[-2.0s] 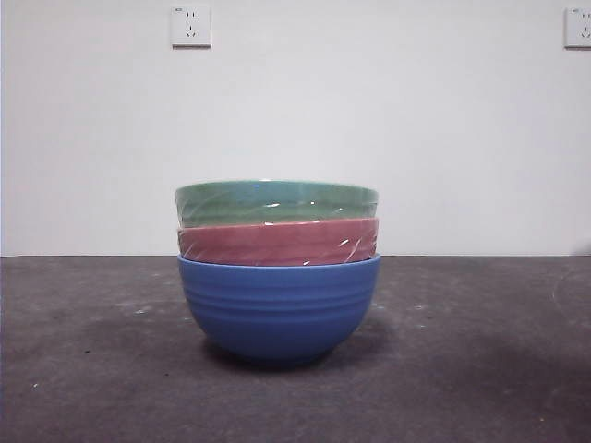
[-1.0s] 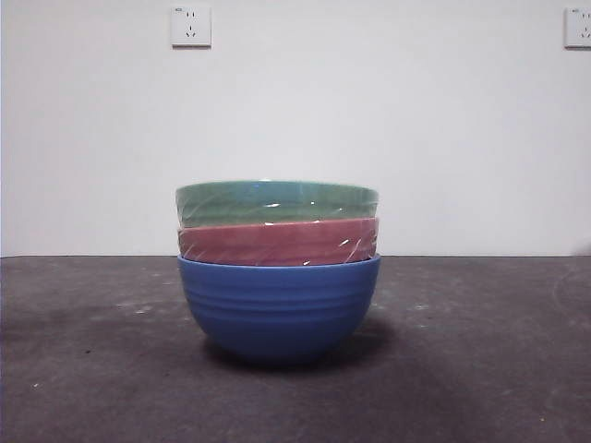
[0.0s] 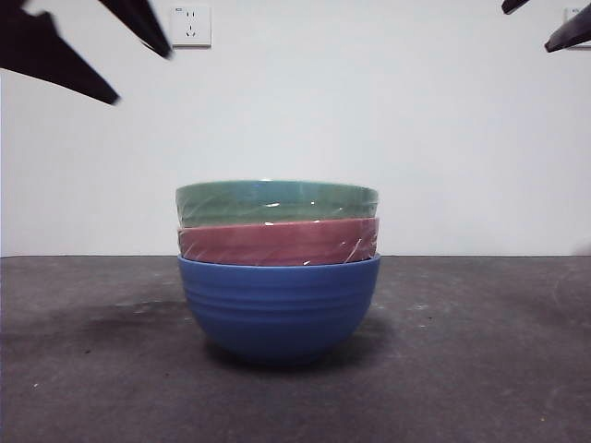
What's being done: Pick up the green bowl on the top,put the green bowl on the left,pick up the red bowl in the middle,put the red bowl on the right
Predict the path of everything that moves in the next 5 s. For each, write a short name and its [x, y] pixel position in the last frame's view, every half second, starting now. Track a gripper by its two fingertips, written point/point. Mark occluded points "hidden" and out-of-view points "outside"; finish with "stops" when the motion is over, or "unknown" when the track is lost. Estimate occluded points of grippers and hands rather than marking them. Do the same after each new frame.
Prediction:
green bowl: [277, 239] [277, 239] [276, 243] [272, 141] [127, 118] [89, 232] [92, 299] stops
red bowl: [279, 276] [279, 276] [280, 275] [287, 276] [290, 277] [290, 277] [290, 277] [290, 277] [290, 277] [319, 176] [462, 156]
blue bowl: [279, 308] [279, 308] [280, 307] [288, 309] stops
left gripper: [116, 101]/[169, 55] [164, 195]/[220, 178] [192, 213]/[212, 209] [193, 111]/[204, 108] [48, 83]/[56, 81] [10, 193]/[20, 191] [22, 266]/[33, 264] [0, 141]/[52, 134] [0, 69]/[18, 52] stops
right gripper: [504, 11]/[547, 49] [494, 13]/[535, 53] [491, 14]/[533, 54] [491, 15]/[534, 54] [495, 20]/[537, 58] [499, 26]/[543, 63] [500, 26]/[544, 63] [390, 97]/[452, 126] [368, 242]/[392, 246] [390, 149]/[405, 152] [532, 124]/[543, 127]

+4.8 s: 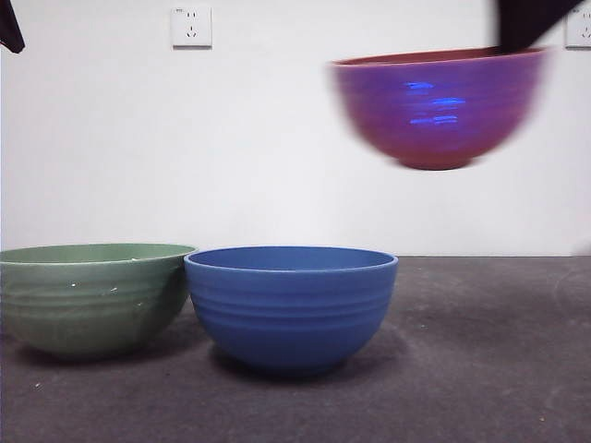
red bowl: [439, 109] [500, 235] [487, 287] [485, 297] stops
left gripper: [0, 69]/[18, 52] [0, 67]/[20, 50] [0, 67]/[20, 50] [0, 58]/[34, 33] outside outside outside outside outside outside outside
right gripper: [503, 69]/[514, 73] [579, 215]/[589, 218] [535, 250]/[576, 251] [463, 48]/[511, 53] outside outside outside outside outside outside outside

